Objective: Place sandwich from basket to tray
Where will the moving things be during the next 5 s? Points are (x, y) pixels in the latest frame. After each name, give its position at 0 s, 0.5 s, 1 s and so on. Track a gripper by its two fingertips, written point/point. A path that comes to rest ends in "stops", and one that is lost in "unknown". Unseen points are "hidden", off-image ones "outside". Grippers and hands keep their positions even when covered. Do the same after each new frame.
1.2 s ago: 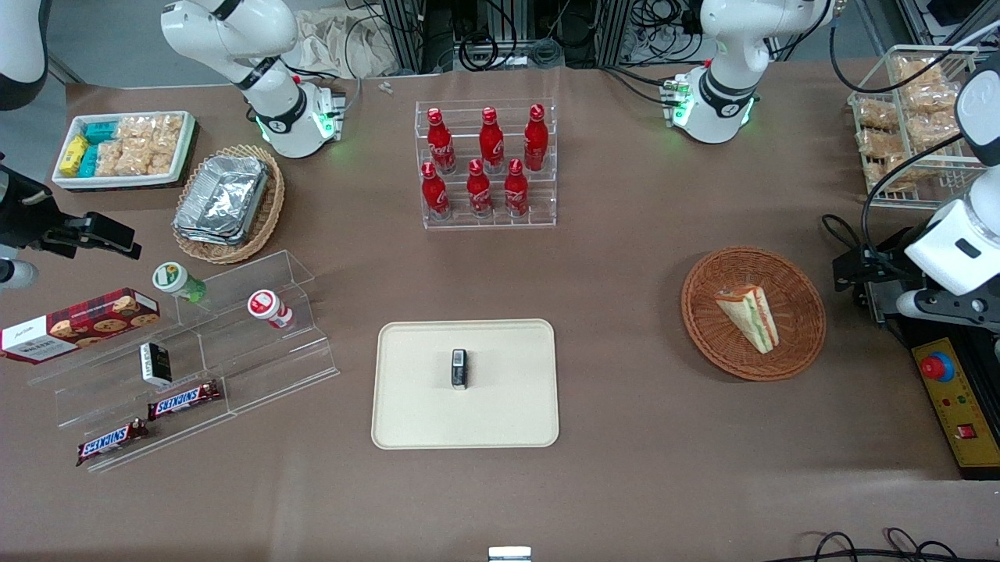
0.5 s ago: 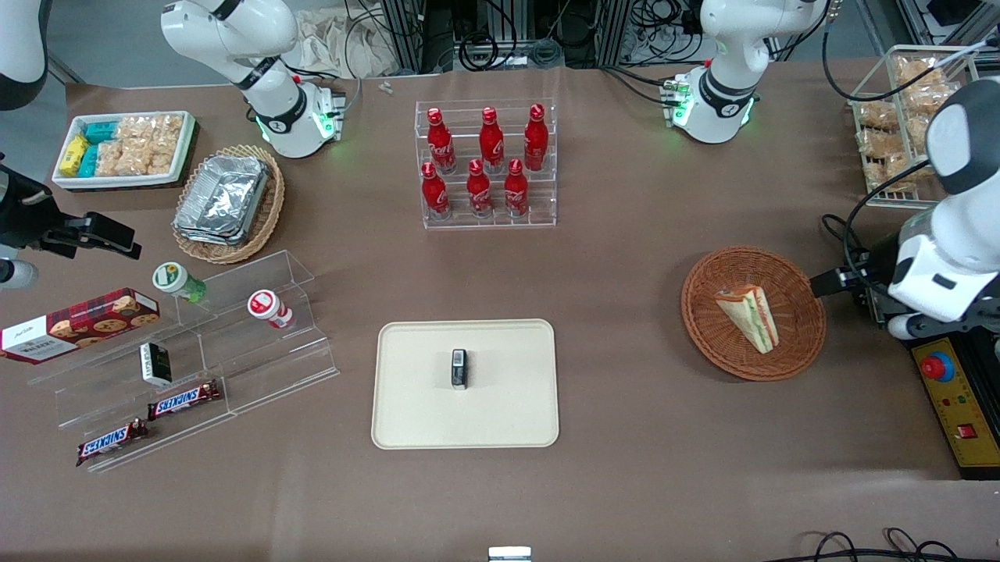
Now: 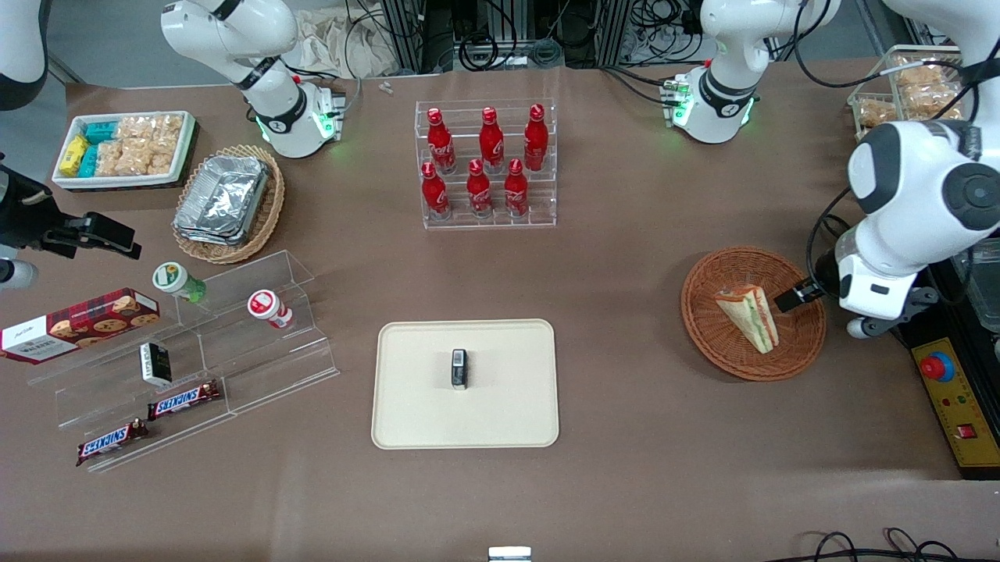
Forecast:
wrapped triangular sandwich: (750, 317) (750, 317) (750, 317) (750, 317) (750, 317) (754, 319) (778, 317) (820, 311) (759, 328) (636, 356) (562, 376)
gripper: (782, 308)/(823, 286) (753, 324)/(783, 295) (744, 324)/(773, 295) (742, 318)/(773, 289) (735, 321)/(763, 294) (743, 319)/(754, 308) (768, 314)/(776, 306) (810, 301)/(819, 295) (759, 294)/(768, 292) (619, 320)/(628, 319) (551, 368)/(559, 367)

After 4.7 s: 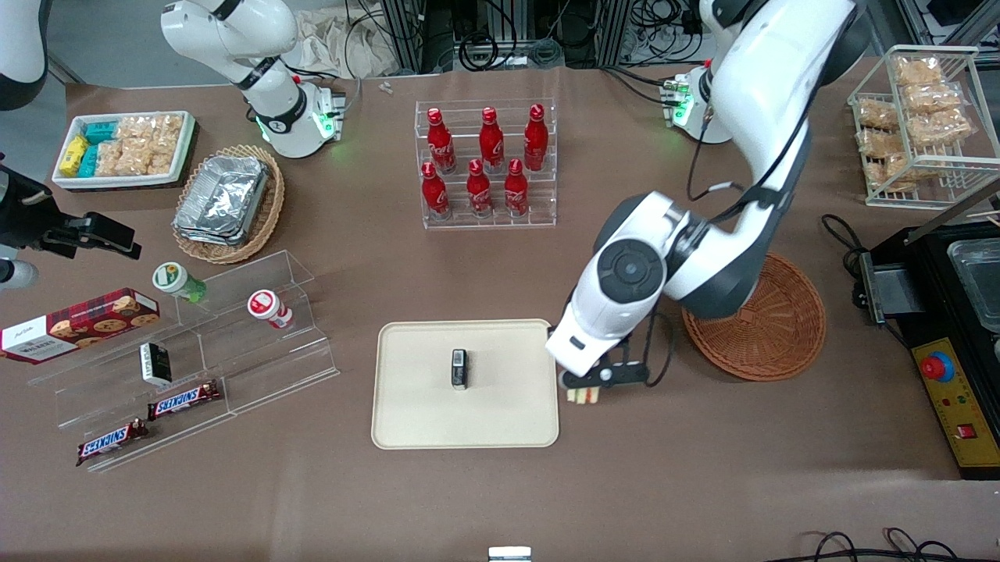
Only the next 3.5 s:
wrapped triangular sandwich: (583, 368) (546, 382) (538, 383) stops
gripper: (577, 348)/(585, 347) (540, 372)/(547, 372) (529, 371)/(537, 371) (515, 375)/(551, 372) (540, 371)/(588, 365) (647, 349)/(703, 340) (786, 295)/(843, 293) (812, 288)/(873, 288)

